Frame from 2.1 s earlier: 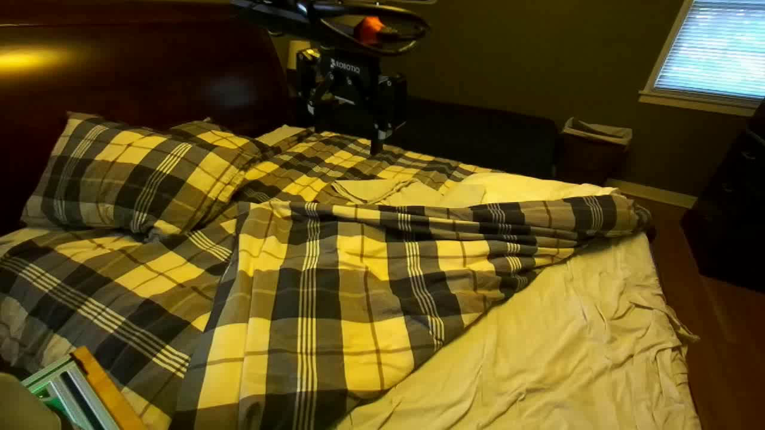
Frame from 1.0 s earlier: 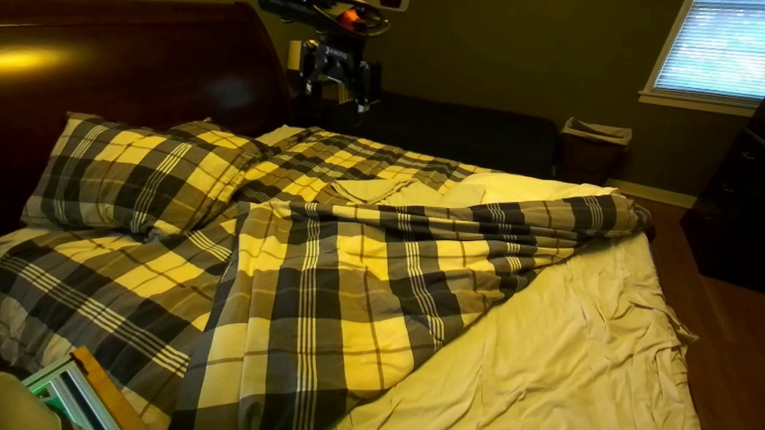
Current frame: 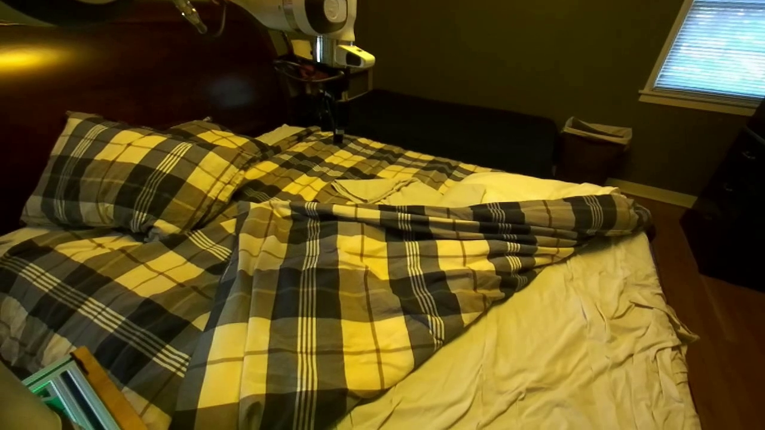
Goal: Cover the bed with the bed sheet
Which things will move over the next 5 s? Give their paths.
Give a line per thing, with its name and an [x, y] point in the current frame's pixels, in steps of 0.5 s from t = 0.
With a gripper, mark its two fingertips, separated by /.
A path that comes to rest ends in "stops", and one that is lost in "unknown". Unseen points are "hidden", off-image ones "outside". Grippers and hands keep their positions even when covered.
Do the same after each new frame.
gripper: [338, 144]/[326, 133] [339, 141]/[327, 130] [314, 151]/[298, 142] [299, 179]/[284, 173] [308, 197]/[295, 193] [309, 198]/[295, 194] [311, 205]/[301, 198] [321, 213]/[316, 202] [317, 219]/[314, 208] [314, 224]/[313, 220] [311, 218]/[311, 218]

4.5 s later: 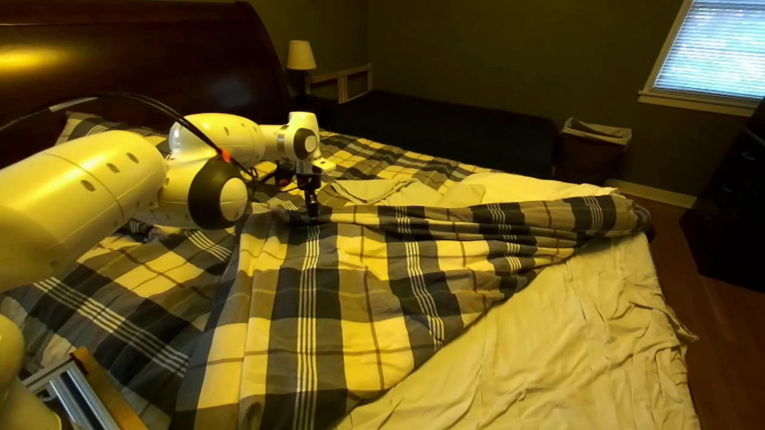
gripper: [315, 224]/[313, 219] [311, 218]/[311, 218] [309, 199]/[309, 199] [309, 171]/[309, 171] [307, 160]/[307, 160] [308, 161]/[308, 161] [323, 159]/[324, 159] [340, 173]/[340, 173] [365, 205]/[365, 205] [376, 216]/[376, 217] [399, 224]/[399, 224]

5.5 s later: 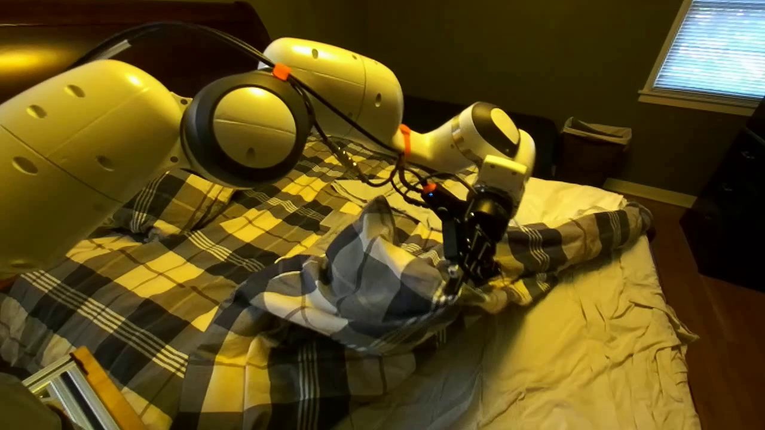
plaid bed sheet: [311, 283] [329, 292] [335, 294] [338, 295] [340, 295] [343, 296] [350, 298] [357, 300] [362, 301] stops
gripper: [453, 295]/[453, 295] outside outside outside outside outside outside outside outside outside outside

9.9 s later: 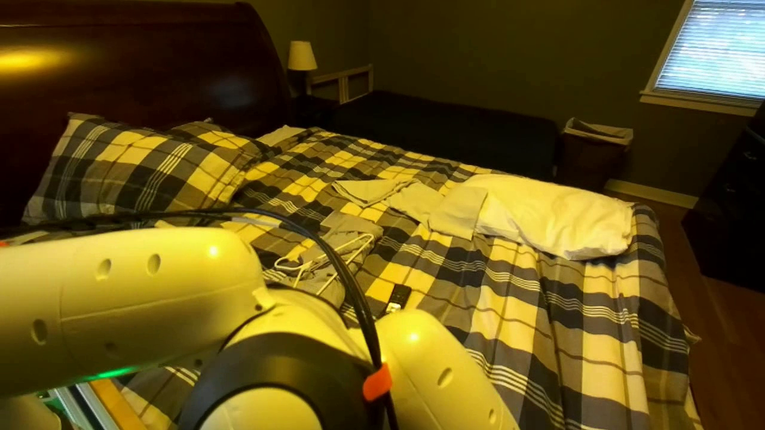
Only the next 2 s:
gripper: outside outside outside outside [527, 370]/[526, 338]

